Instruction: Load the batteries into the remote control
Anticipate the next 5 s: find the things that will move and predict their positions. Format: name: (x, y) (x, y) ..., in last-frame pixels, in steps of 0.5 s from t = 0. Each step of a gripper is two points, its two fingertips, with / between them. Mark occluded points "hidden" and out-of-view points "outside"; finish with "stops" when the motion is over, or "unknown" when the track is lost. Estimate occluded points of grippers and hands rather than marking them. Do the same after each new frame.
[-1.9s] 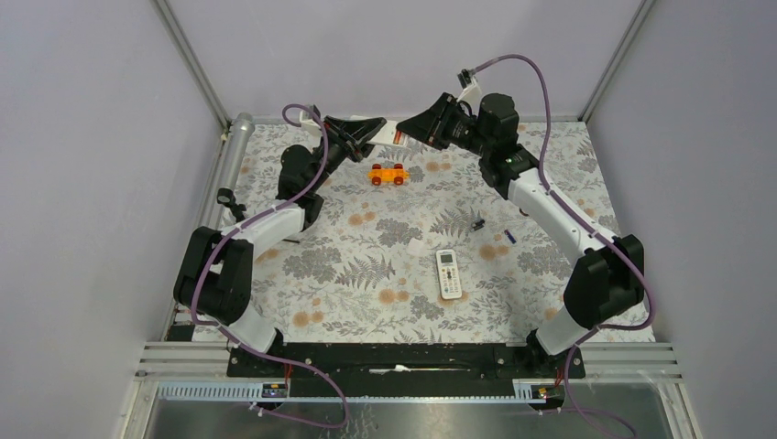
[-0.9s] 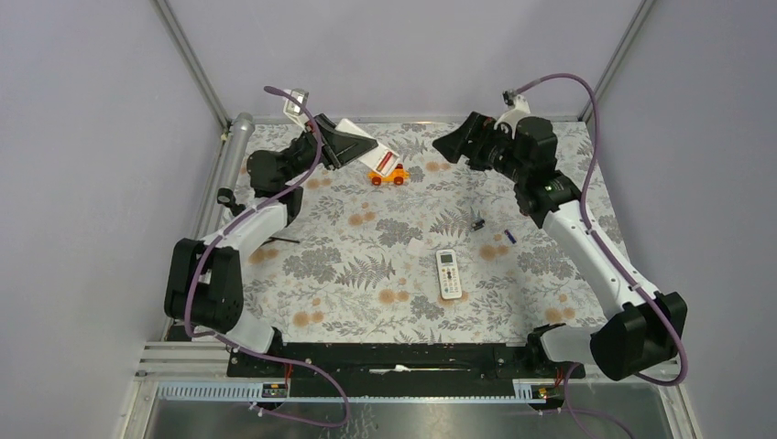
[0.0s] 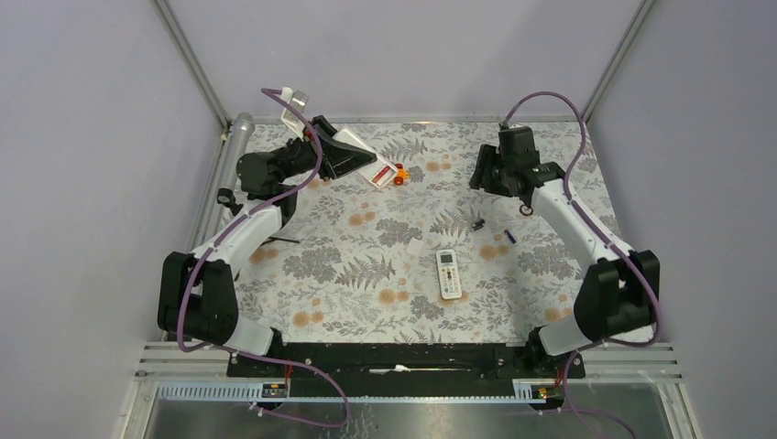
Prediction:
white remote with battery compartment: (367, 158) (367, 156) (364, 153) (363, 150) (361, 147) (361, 145) (361, 143) (360, 141) (369, 143) (378, 145) (385, 149)
blue battery: (510, 235) (510, 235) (510, 235) (509, 235) (507, 235) (506, 235) (505, 235) (499, 236) (463, 202) (443, 180) (435, 174)
red battery: (382, 175) (381, 173) (379, 170) (378, 167) (377, 163) (376, 161) (376, 159) (375, 157) (385, 156) (394, 159) (401, 162)
robot's left gripper: (376, 151)/(375, 154) (376, 150)/(376, 153) (375, 146)/(375, 148) (372, 141)/(372, 144) (371, 139)/(371, 142) (370, 138)/(370, 141) (371, 136)/(371, 139) (370, 135)/(370, 137) (373, 134)/(374, 136) (387, 137)/(388, 137) (394, 143)/(396, 143)
robot's right gripper: (472, 183)/(490, 187) (485, 209)/(508, 215) (498, 227)/(520, 233) (500, 238)/(520, 243) (498, 239)/(515, 242) (504, 238)/(516, 240) (504, 233)/(509, 234) (499, 233)/(502, 234) (465, 196)/(468, 196) (442, 175)/(444, 174) (434, 175)/(436, 174)

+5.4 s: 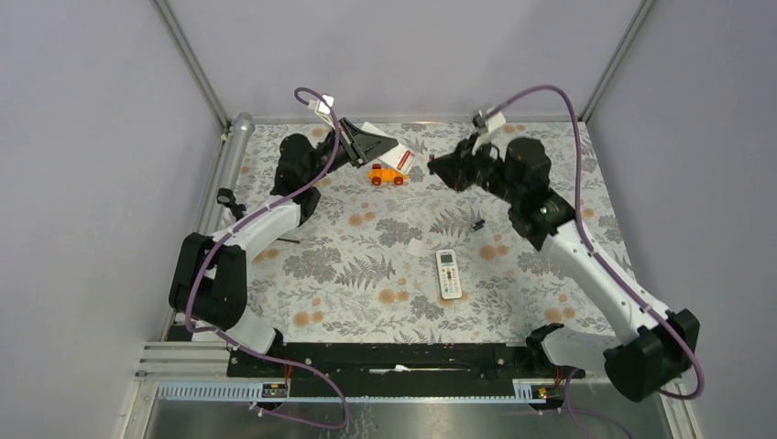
white remote with battery compartment: (386, 148) (386, 147) (386, 149) (385, 152) (384, 155) (384, 158) (384, 159) (383, 160) (384, 162) (390, 166) (388, 169)
blue battery: (431, 165) (416, 169) (409, 172) (407, 173) (406, 174) (404, 176) (404, 177) stops
red battery: (403, 160) (404, 158) (406, 158) (406, 161) (406, 165) (406, 169) (405, 171) (403, 173) stops
robot's left gripper: (395, 141)/(396, 140) (392, 139)/(394, 137) (397, 143)/(398, 140) (396, 149)/(398, 146) (397, 149)/(399, 147) (397, 154)/(399, 152) (396, 155)/(398, 153) (396, 158)/(398, 156) (394, 157)/(395, 154) (396, 160)/(398, 156) (400, 164)/(401, 160)
robot's right gripper: (429, 159)/(431, 158) (417, 145)/(419, 147) (410, 168)/(412, 170) (408, 169)/(410, 171) (408, 170)/(409, 173) (407, 171)/(409, 173) (407, 173)/(408, 175) (406, 173)/(410, 179) (408, 175)/(411, 180) (403, 155)/(420, 182) (404, 183)/(423, 182)

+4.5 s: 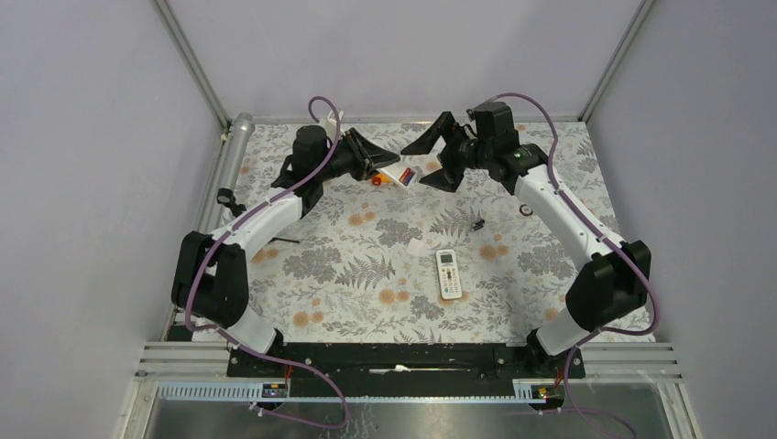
white remote with battery compartment: (391, 166) (388, 169) (387, 173) (387, 173) (387, 173) (387, 176) (388, 177) (388, 177) (380, 169) (366, 158) (338, 143)
blue battery: (409, 177) (407, 182) hidden hidden hidden hidden hidden hidden (397, 186) (382, 176) (360, 159)
red battery: (406, 175) (404, 180) hidden hidden hidden hidden hidden hidden (394, 183) (379, 174) (356, 157)
robot's left gripper: (397, 160)/(399, 157) (400, 165)/(402, 161) (402, 169)/(403, 166) (402, 169)/(403, 166) (402, 170)/(403, 167) (402, 172)/(403, 168) (402, 173)/(403, 170) (402, 174)/(403, 170) (389, 165)/(390, 162) (376, 153)/(379, 152) (344, 134)/(348, 133)
robot's right gripper: (403, 152)/(420, 179) (403, 187)/(420, 185) (401, 191)/(414, 186) (397, 196)/(409, 193) (396, 191)/(406, 189) (396, 193)/(404, 191) (398, 194)/(405, 193) (399, 194)/(404, 193) (427, 161)/(440, 168) (426, 197)/(446, 198) (408, 224)/(420, 227)

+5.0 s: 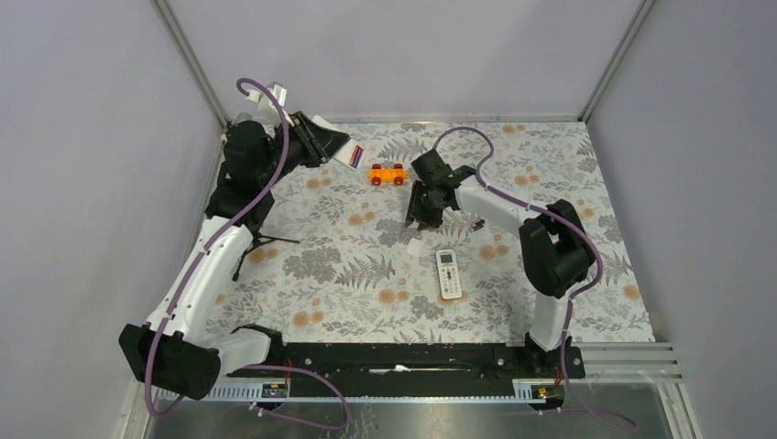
white remote with battery compartment: (335, 142) (333, 150) (325, 152) (314, 154) (309, 155) (320, 155) (379, 148) (403, 139) (406, 133) stops
blue battery: (358, 158) (356, 167) (348, 167) (338, 167) (332, 166) (344, 170) (399, 163) (422, 150) (427, 142) stops
red battery: (354, 155) (353, 164) (345, 165) (334, 166) (328, 165) (341, 168) (395, 160) (419, 148) (423, 139) stops
white battery cover: (415, 246) (415, 246) (415, 246) (414, 246) (411, 245) (409, 215) (451, 131) (427, 123) (416, 129) stops
robot's left gripper: (344, 135)/(348, 135) (341, 147)/(346, 146) (334, 146)/(338, 145) (318, 145)/(323, 144) (316, 146)/(321, 146) (330, 149)/(334, 148) (390, 142)/(393, 140) (413, 133)/(414, 129) (416, 126)/(416, 121) stops
robot's right gripper: (408, 224)/(419, 228) (409, 238)/(415, 240) (409, 238)/(414, 240) (409, 241)/(413, 242) (410, 243)/(410, 243) (406, 208)/(406, 208) (457, 127)/(457, 127) (429, 116)/(429, 116) (418, 123)/(418, 123) stops

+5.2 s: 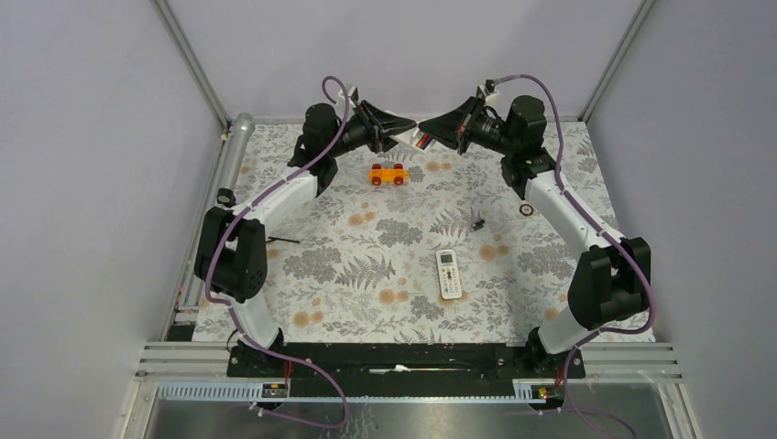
robot's right gripper: (419, 125)/(419, 125) (419, 128)/(419, 128) (420, 125)/(420, 125) (420, 120)/(420, 120) (420, 121)/(420, 121) (419, 121)/(419, 121) (419, 124)/(419, 124) (419, 127)/(419, 127) (423, 136)/(423, 138) (424, 132)/(424, 140) (430, 124)/(431, 148)

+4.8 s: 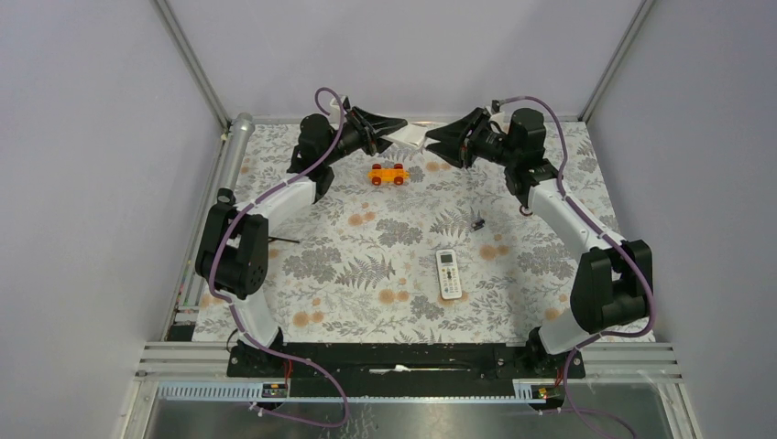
white remote with battery compartment: (398, 133) (399, 134) (399, 135) (398, 135) (398, 133) (397, 132) (404, 140) (402, 146) (398, 152) (397, 156) (397, 159)
white battery cover: (415, 138) (416, 139) (416, 139) (415, 139) (415, 138) (413, 137) (420, 148) (416, 158) (411, 167) (409, 172) (408, 176)
robot's left gripper: (406, 126)/(405, 121) (406, 126)/(405, 121) (407, 127)/(406, 122) (407, 127)/(407, 123) (408, 125)/(407, 120) (405, 124)/(405, 120) (411, 133)/(411, 128) (406, 140)/(407, 136) (407, 148)/(408, 145) (406, 148)/(406, 146) (405, 156)/(406, 154)
robot's right gripper: (427, 133)/(428, 145) (428, 121)/(430, 146) (416, 132)/(418, 141) (417, 138)/(418, 142) (414, 136)/(415, 140) (411, 133)/(412, 138) (407, 130)/(411, 143) (413, 141)/(414, 148) (408, 161)/(409, 162) (403, 163)/(404, 164) (401, 170)/(404, 172)

